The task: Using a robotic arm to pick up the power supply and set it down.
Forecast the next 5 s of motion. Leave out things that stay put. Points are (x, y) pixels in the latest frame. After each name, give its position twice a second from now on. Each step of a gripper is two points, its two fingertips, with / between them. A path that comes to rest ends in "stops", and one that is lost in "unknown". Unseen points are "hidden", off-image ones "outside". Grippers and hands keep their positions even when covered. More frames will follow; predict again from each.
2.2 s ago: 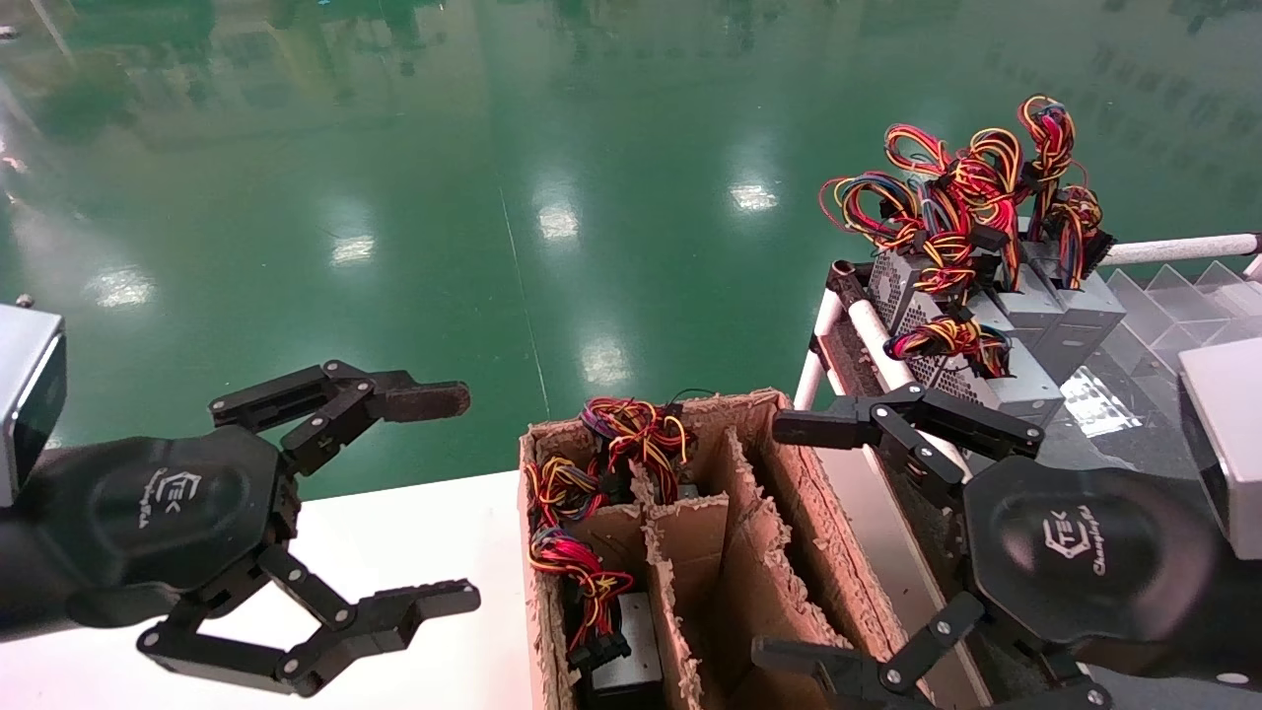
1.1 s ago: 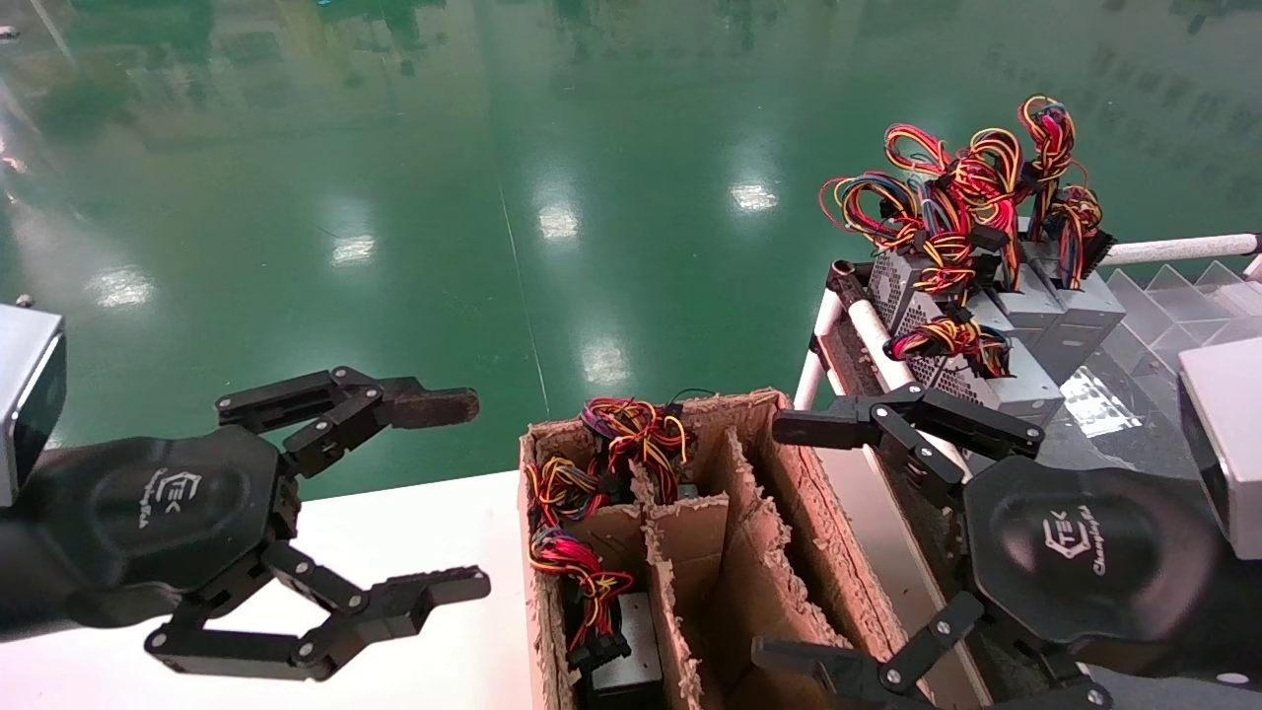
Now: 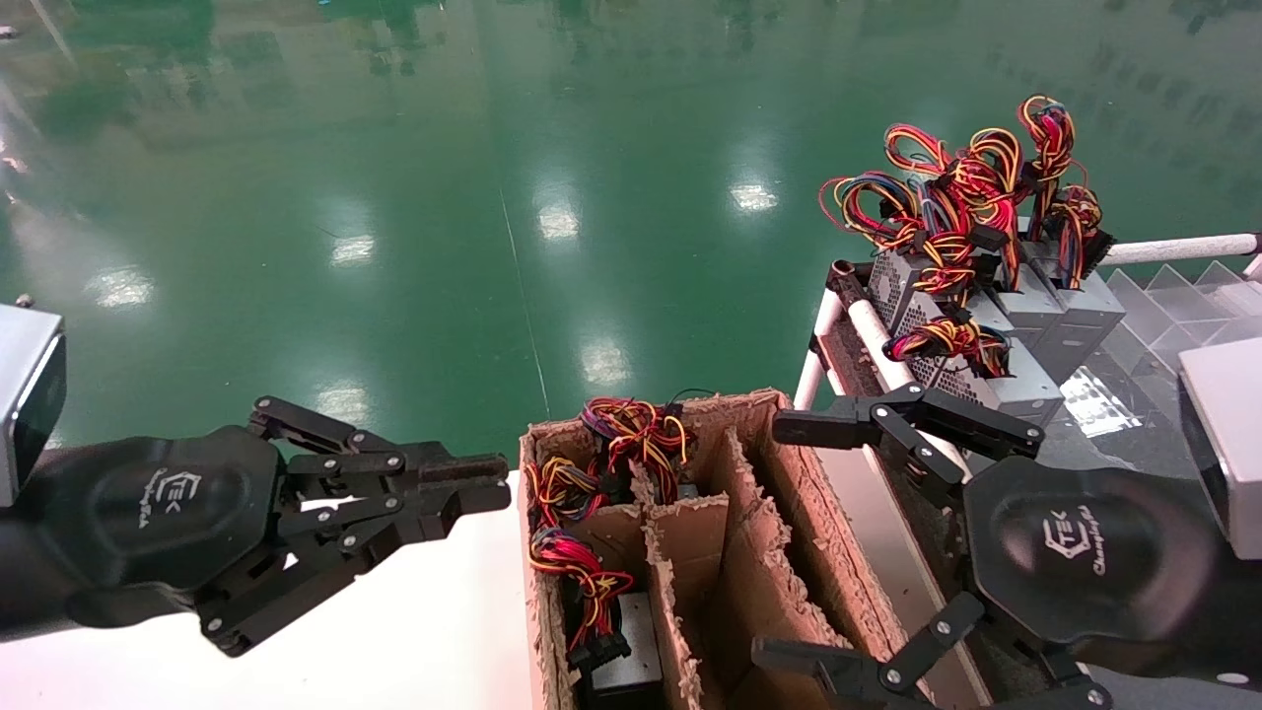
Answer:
grey power supply with coloured cables: (607, 631) (607, 631) (607, 631) (607, 631) (607, 631) (607, 630) (607, 626) (614, 604) (712, 442) (925, 234) (1118, 207)
robot's left gripper: (510, 498)/(509, 461) (511, 484)/(510, 473) (509, 502)/(508, 457) (497, 547)/(494, 422) (476, 584)/(476, 398) (469, 595)/(470, 393) stops
robot's right gripper: (761, 647)/(771, 468) (761, 647)/(771, 468) (760, 628)/(775, 466) (670, 616)/(696, 507) (592, 630)/(618, 539) (566, 611)/(586, 546) (558, 582)/(567, 556) (578, 529)/(581, 519) (710, 313)/(714, 304) outside outside

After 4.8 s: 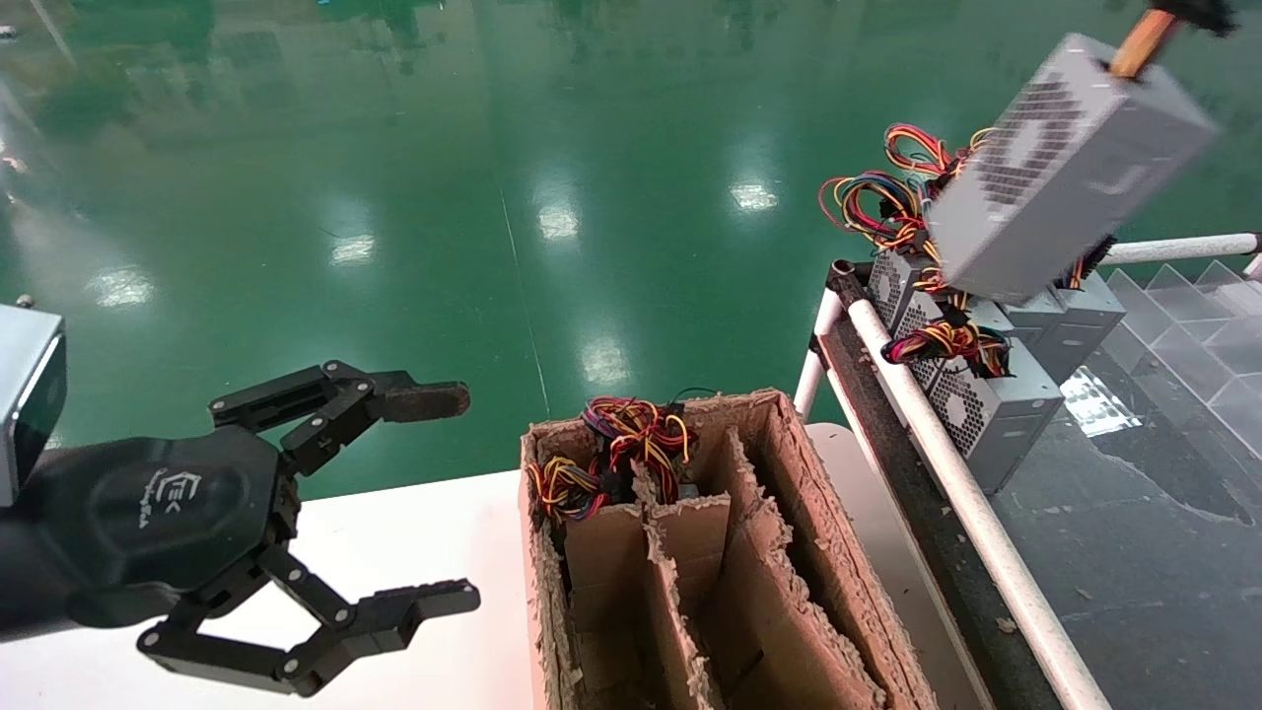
grey power supply with coloured cables: (1071, 162) (1189, 276) (1169, 361) (1114, 342) (1084, 334) (1092, 339) (1100, 345) (1094, 363) (1063, 345) (1048, 355) (1037, 366)
robot's right gripper: outside outside outside (1171, 204)/(1179, 199) (1100, 212)/(1107, 206) (1112, 215)/(1119, 209) (1146, 217)/(1153, 211) (1133, 236)/(1139, 230) (1095, 218)/(1101, 212) (1074, 224)/(1082, 216) (1069, 208)/(1092, 187)

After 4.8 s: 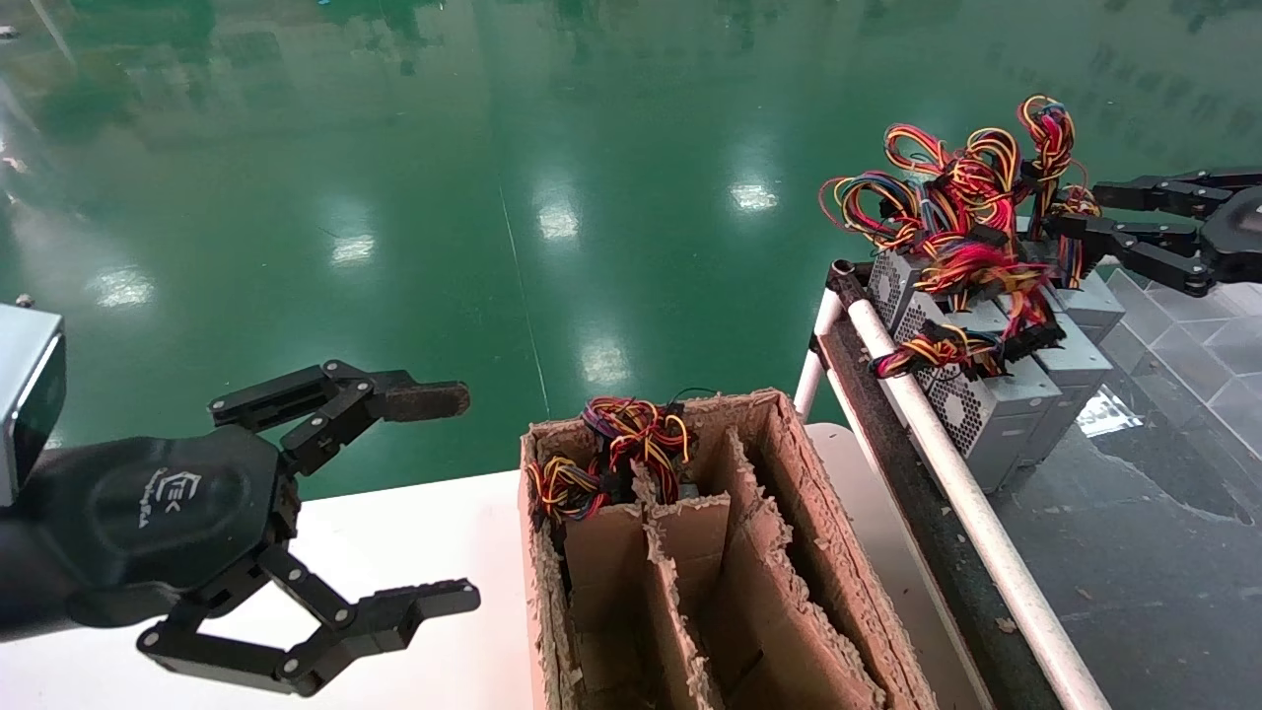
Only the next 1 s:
robot's right gripper: (1071, 222)/(1085, 208) (1054, 195)/(1094, 160) (988, 232)/(1040, 170)

